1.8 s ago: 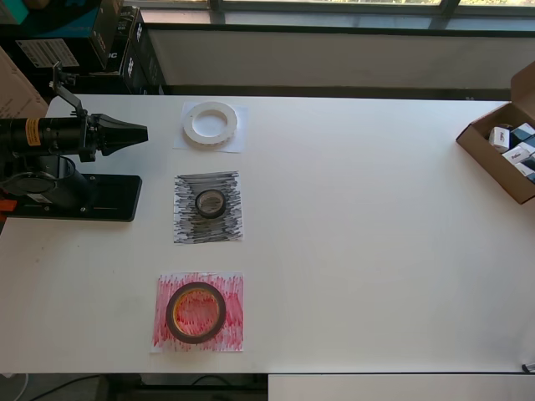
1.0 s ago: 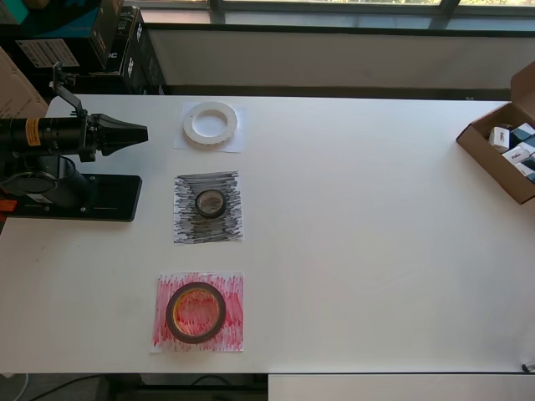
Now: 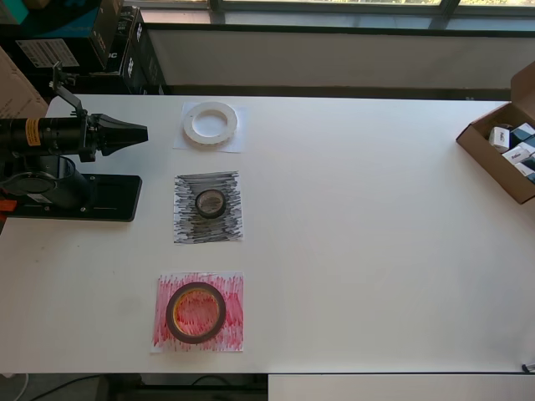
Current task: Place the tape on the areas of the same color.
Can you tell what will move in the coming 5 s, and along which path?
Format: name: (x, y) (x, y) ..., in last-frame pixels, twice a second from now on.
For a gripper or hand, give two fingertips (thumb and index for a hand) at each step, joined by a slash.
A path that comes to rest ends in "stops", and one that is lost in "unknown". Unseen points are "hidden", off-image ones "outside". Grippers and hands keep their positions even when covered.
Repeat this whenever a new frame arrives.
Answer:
black tape roll: (211, 204) (211, 204) (211, 204) (211, 204) (211, 204) (211, 204) (211, 204) (211, 204) (211, 204) (219, 213) (262, 261)
red tape roll: (196, 312) (196, 312) (196, 312) (196, 312) (196, 312) (196, 312) (196, 312) (196, 312) (196, 312) (207, 308) (263, 287)
hand on the left: outside outside outside outside outside outside outside outside outside (158, 264)/(168, 252) (251, 272)/(253, 257)
hand on the right: outside outside outside outside outside outside outside outside outside (152, 358)/(178, 327) (237, 304)/(249, 299)

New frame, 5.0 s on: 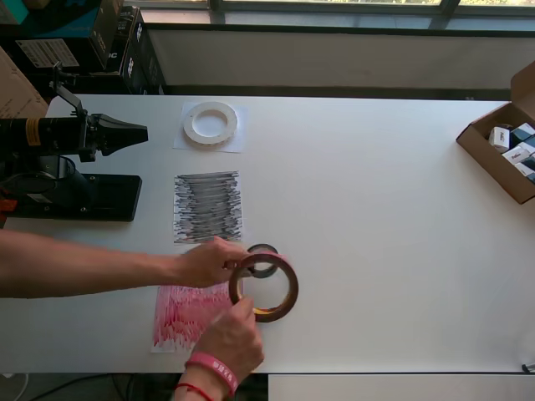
white tape roll: (210, 124) (210, 122) (219, 224) (223, 238) stops
black tape roll: (262, 261) (273, 264) (278, 263) stops
red tape roll: (263, 287) (269, 177) (281, 190) (288, 183) (284, 180) stops
hand on the left: (251, 272)/(253, 257) (214, 145)/(206, 131) (216, 258)/(214, 241) outside outside outside outside outside outside outside outside
hand on the right: (237, 304)/(249, 299) (232, 204)/(255, 187) outside outside outside outside outside outside outside outside outside
robot's right gripper: (147, 133)/(147, 133) (147, 133)/(147, 133) (147, 133)/(147, 133) (147, 133)/(147, 133) (147, 133)/(147, 133) (147, 133)/(147, 133) (147, 133)/(147, 133) (147, 133)/(147, 133) (140, 106)/(140, 106) (173, 45)/(173, 45) (235, 27)/(235, 27)

